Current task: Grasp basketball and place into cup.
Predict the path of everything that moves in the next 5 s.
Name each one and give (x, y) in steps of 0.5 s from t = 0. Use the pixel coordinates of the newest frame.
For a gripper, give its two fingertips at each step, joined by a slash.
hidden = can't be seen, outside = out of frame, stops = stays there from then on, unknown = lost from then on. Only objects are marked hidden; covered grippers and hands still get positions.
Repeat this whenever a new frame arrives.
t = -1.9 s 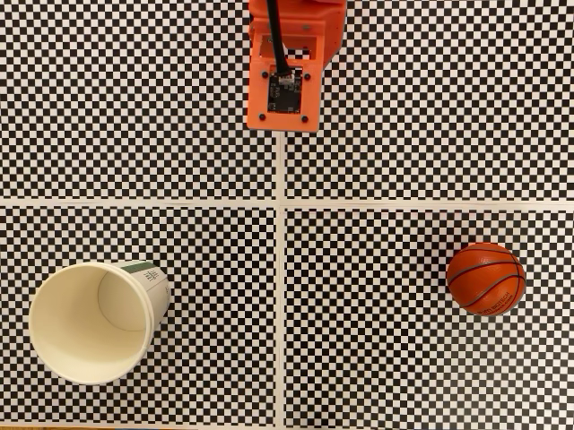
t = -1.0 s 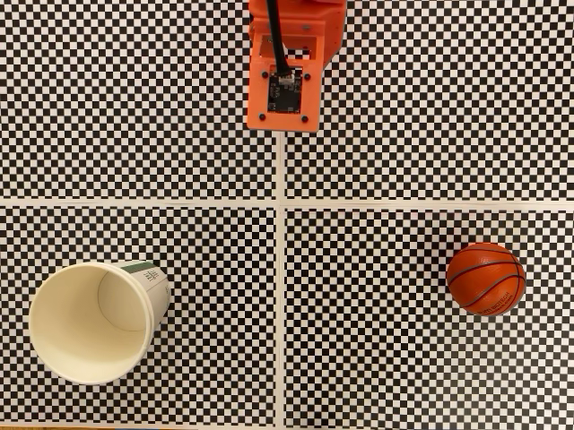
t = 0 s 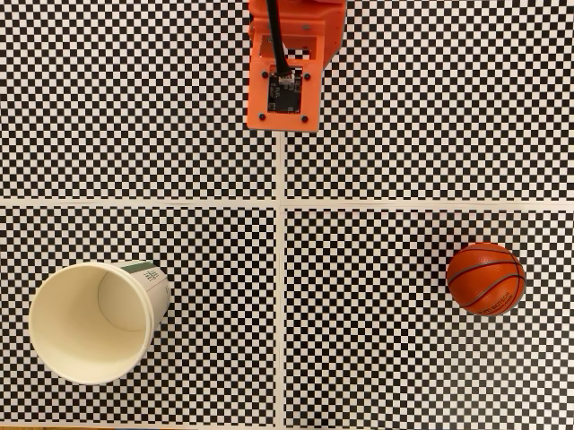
orange robot gripper: (280, 95)/(292, 95) (276, 95)/(289, 95) (278, 92)/(292, 92) (284, 86)/(300, 87) (289, 81)/(308, 83) (296, 118)/(356, 120) (303, 183)/(430, 186) (320, 241)/(496, 241) (377, 271)/(529, 255) (426, 277)/(565, 255) (439, 290)/(567, 261)

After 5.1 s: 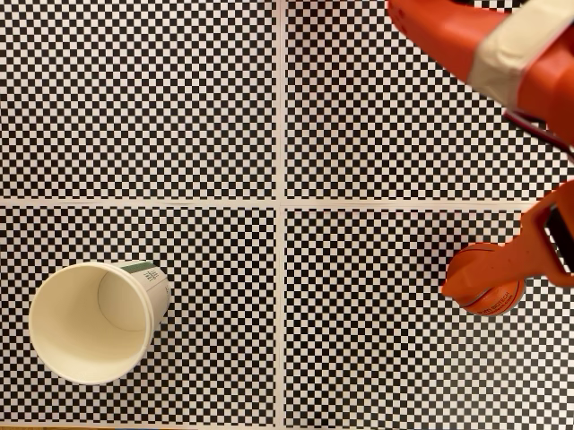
orange robot gripper: (441, 292)/(567, 262) (439, 283)/(556, 254) (416, 280)/(531, 254) (417, 287)/(531, 258) (418, 297)/(529, 264) (420, 301)/(529, 267) (415, 298)/(525, 267) (410, 296)/(522, 267) (415, 292)/(519, 267) (427, 288)/(517, 267) (439, 283)/(515, 267)

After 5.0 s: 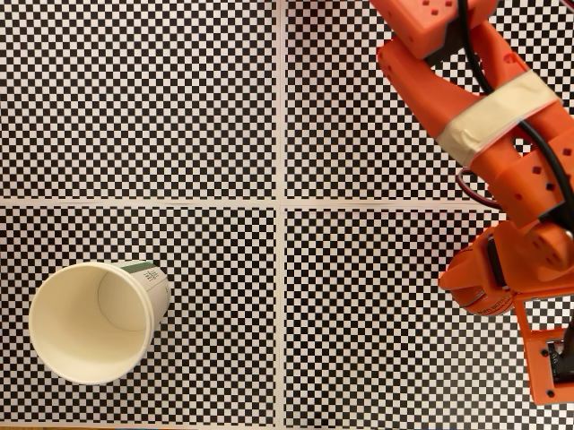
small orange basketball: (486, 279) (479, 266) (444, 306) (375, 303) (266, 279) (176, 281) (122, 306) (85, 326) (90, 317) (90, 321) (59, 347)
orange robot gripper: (439, 283)/(515, 267) (439, 267)/(511, 257) (394, 298)/(480, 294) (314, 287)/(421, 294) (197, 257)/(315, 283) (108, 250)/(224, 290) (58, 268)/(170, 315) (28, 285)/(133, 334) (36, 284)/(136, 331) (37, 288)/(135, 336) (9, 311)/(105, 365)

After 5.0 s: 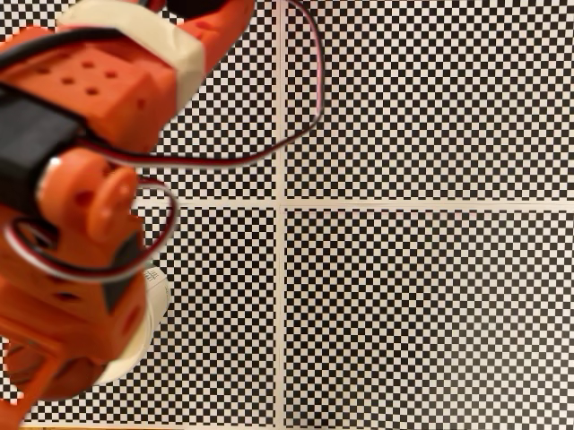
small orange basketball: (59, 347) (27, 340) (35, 348) (43, 355) hidden hidden hidden (108, 305) stops
orange robot gripper: (9, 311)/(105, 365) (0, 303)/(72, 361) (0, 311)/(81, 368) (0, 319)/(90, 376) (0, 321)/(96, 380) (0, 318)/(100, 381) (14, 309)/(123, 363) (47, 269)/(144, 309) (107, 183)/(165, 202) (192, 94)/(231, 101) (244, 63)/(277, 67)

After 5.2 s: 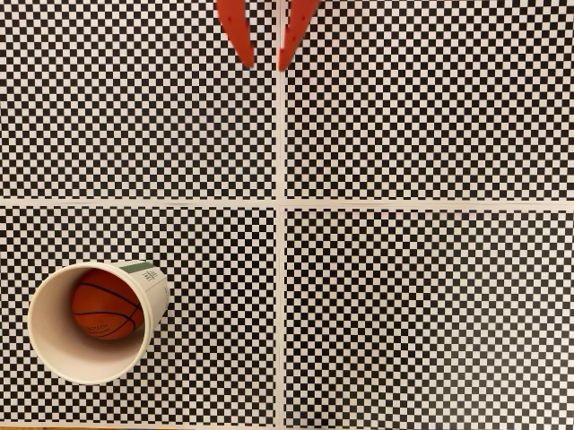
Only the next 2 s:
orange robot gripper: (251, 67)/(282, 71) (250, 107)/(278, 110) (273, 146)/(299, 147) (282, 149)/(305, 149) (288, 151)/(309, 150)

